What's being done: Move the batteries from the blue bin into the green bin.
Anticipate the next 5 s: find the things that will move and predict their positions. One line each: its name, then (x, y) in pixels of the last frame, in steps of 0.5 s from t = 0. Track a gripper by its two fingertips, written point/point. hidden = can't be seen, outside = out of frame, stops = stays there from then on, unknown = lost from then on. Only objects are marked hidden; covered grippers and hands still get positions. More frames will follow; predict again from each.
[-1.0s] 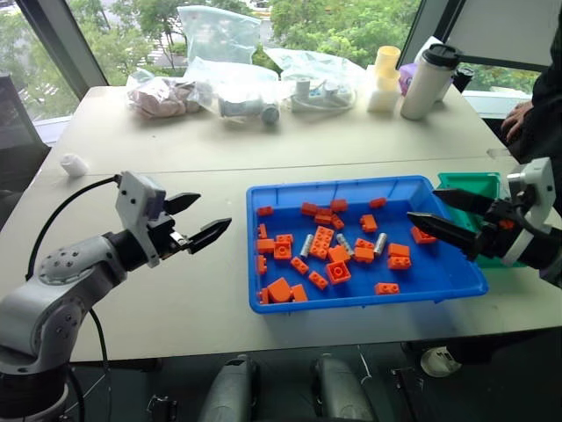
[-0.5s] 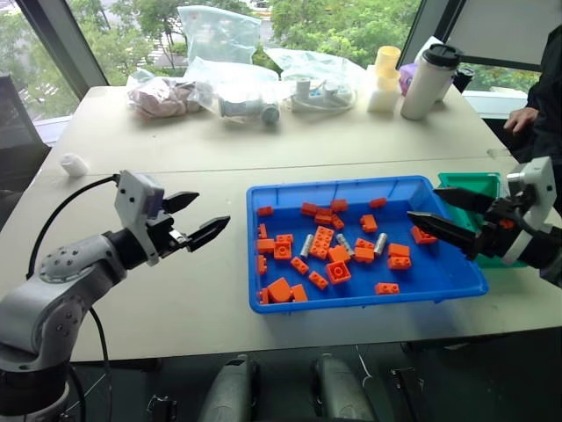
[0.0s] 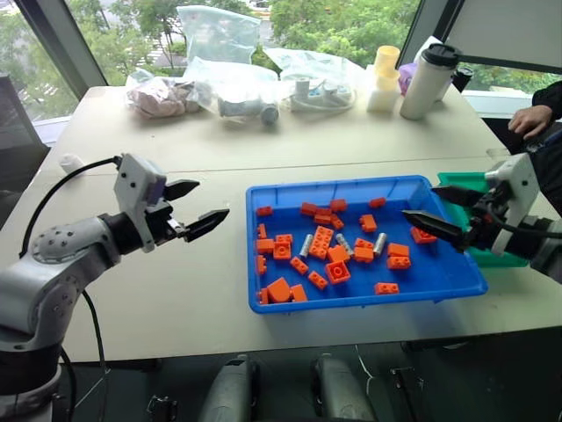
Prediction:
silver battery: (306, 245) (306, 245) (306, 245) (308, 236) (344, 204) (481, 184) (480, 222) hidden hidden hidden hidden
silver battery: (345, 244) (345, 244) hidden hidden (348, 244) (349, 244) (346, 244) (346, 244) (346, 244) (342, 244) (356, 215)
left gripper: (200, 183)/(230, 209) (218, 195)/(233, 239) (222, 203)/(238, 247) (224, 207)/(241, 250) (238, 194)/(257, 236) (279, 172)/(301, 209) (282, 174)/(302, 210) (271, 202)/(284, 245) (266, 205)/(276, 251) (268, 207)/(279, 252) (272, 206)/(284, 251)
right gripper: (430, 189)/(401, 211) (330, 206)/(323, 244) (315, 218)/(308, 252) (309, 225)/(300, 246) (344, 196)/(335, 211) (481, 174)/(474, 176) (492, 180)/(486, 184) (401, 175)/(371, 199) (360, 220)/(336, 244) (345, 234)/(335, 247) (359, 210)/(350, 218)

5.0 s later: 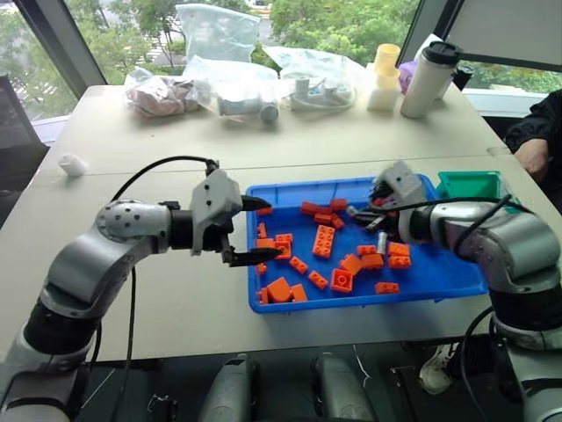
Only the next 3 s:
silver battery: (356, 215) (473, 197) (473, 211) hidden hidden hidden (476, 221)
silver battery: (381, 243) (377, 242) (377, 242) (379, 242) (379, 242) (380, 241) (462, 185)
left gripper: (272, 206)/(284, 251) (314, 165)/(333, 207) (310, 170)/(326, 211) (297, 194)/(306, 239) (292, 206)/(300, 253) (292, 207)/(299, 255) (313, 178)/(329, 221)
right gripper: (359, 210)/(350, 218) (472, 192)/(467, 202) (487, 173)/(458, 187) (432, 187)/(405, 215) (394, 214)/(378, 248) (377, 229)/(371, 253) (463, 180)/(455, 186)

